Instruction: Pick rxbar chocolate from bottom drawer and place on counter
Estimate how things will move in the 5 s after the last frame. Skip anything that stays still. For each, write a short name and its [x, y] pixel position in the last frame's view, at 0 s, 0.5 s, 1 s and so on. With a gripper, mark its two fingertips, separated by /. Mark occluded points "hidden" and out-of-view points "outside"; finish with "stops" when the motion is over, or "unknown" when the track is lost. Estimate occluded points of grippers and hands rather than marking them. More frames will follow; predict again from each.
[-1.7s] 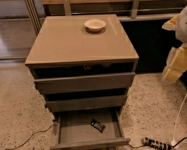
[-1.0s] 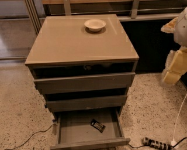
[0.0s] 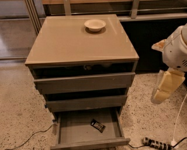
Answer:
robot gripper: [152, 47]/[154, 102] [149, 54]/[151, 108] [145, 61]/[148, 114] [143, 66]/[145, 118] [139, 70]/[143, 121] [135, 75]/[139, 125] [131, 81]/[136, 129] [124, 88]/[128, 135] [118, 92]/[122, 136] [115, 94]/[116, 136] [111, 96]/[109, 136]

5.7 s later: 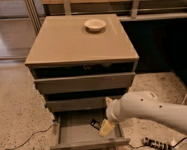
robot gripper: [106, 98]/[100, 135] [104, 100]/[98, 136] [103, 103]/[97, 138] [103, 107]/[97, 142] [103, 113]/[96, 147] [105, 118]/[98, 149] [105, 123]/[99, 149] [104, 122]/[99, 149] [104, 121]/[99, 149] [103, 119]/[98, 148] [103, 118]/[97, 145]

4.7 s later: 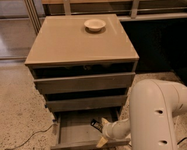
robot gripper: [102, 118]/[98, 147] [103, 117]/[97, 144] [103, 117]/[96, 142] [104, 117]/[96, 142] [104, 117]/[95, 141] [104, 116]/[94, 139] [104, 116]/[93, 138] [103, 116]/[92, 138] [103, 117]/[91, 137] [102, 117]/[90, 135] [102, 117]/[90, 134]

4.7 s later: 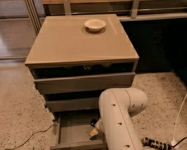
robot gripper: [102, 117]/[90, 135] [102, 117]/[90, 134] [102, 117]/[91, 133] [102, 116]/[92, 131] [102, 116]/[92, 130] stops

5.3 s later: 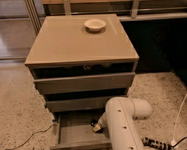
robot gripper: [103, 117]/[94, 131] [103, 117]/[94, 131] [103, 117]/[93, 131] [103, 117]/[93, 132] [103, 118]/[93, 134] [103, 118]/[93, 135] [103, 118]/[93, 136] [101, 118]/[92, 136] [101, 117]/[92, 136] [101, 118]/[93, 135] [100, 120]/[93, 132]

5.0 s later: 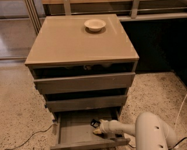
robot gripper: [100, 120]/[93, 132] [100, 120]/[93, 132] [100, 121]/[94, 131] [99, 121]/[94, 131] [99, 122]/[94, 130] [99, 122]/[94, 130] [99, 122]/[95, 129] [99, 122]/[95, 130] [99, 122]/[95, 130] stops

